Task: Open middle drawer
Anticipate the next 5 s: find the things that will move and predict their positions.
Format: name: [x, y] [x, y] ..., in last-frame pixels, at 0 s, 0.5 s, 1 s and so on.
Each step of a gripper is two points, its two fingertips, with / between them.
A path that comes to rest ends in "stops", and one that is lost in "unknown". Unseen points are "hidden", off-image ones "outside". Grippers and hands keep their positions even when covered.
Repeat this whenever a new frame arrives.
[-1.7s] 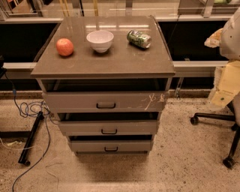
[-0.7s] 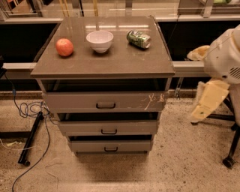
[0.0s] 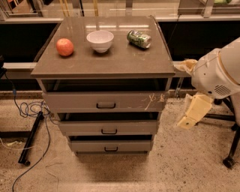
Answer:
robot gripper: [175, 67]/[176, 127] [166, 75]/[166, 134] [155, 87]/[151, 145] [146, 100]/[141, 156] [145, 101]/[144, 151] [145, 98]/[148, 142] [145, 102]/[149, 144] [145, 110]/[149, 151] [145, 117]/[147, 155] [144, 122]/[146, 158] [141, 123]/[143, 160]

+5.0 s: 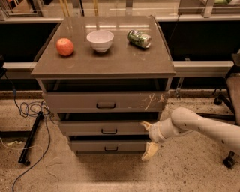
robot gripper: [141, 123]/[143, 160] [134, 117]/[137, 153] [134, 115]/[135, 149] [134, 114]/[133, 147] [132, 115]/[131, 145] [131, 117]/[130, 142] [130, 122]/[129, 135] [129, 125]/[129, 132] [130, 127]/[130, 134] [130, 128]/[130, 134] [130, 128]/[130, 137]

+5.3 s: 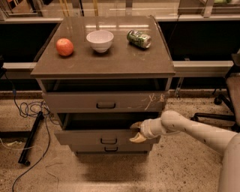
gray drawer with black handle: [108, 129] [108, 129] [108, 129] [108, 132] [107, 133] [107, 133] [107, 133] [107, 133] [107, 133] [107, 134] [107, 137]
robot gripper: [130, 128]/[130, 140] [132, 122]/[132, 144] [132, 128]/[132, 139] [134, 133]/[134, 139] [135, 136]/[135, 142] [135, 136]/[135, 142] [135, 136]/[135, 142] [136, 133]/[136, 151] [137, 129]/[136, 154] [137, 138]/[136, 150] [138, 143]/[138, 148]

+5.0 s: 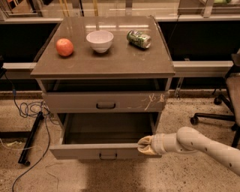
gray drawer with black handle: [107, 137] [107, 138] [107, 138] [107, 138] [107, 138] [107, 138] [107, 138] [107, 139] [106, 141] stops
robot gripper: [138, 143]/[138, 148] [144, 151]/[143, 154] [149, 158]/[149, 160] [149, 158]/[149, 160] [148, 147]/[147, 168] [137, 139]/[139, 174] [130, 140]/[134, 174] [130, 148]/[131, 163] [131, 152]/[132, 159] [132, 154]/[132, 161] [132, 155]/[132, 162]

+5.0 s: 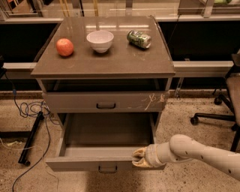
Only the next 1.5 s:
robot gripper: [132, 155]/[132, 162] [132, 155]/[132, 162] [134, 148]/[136, 172] [135, 141]/[139, 181]

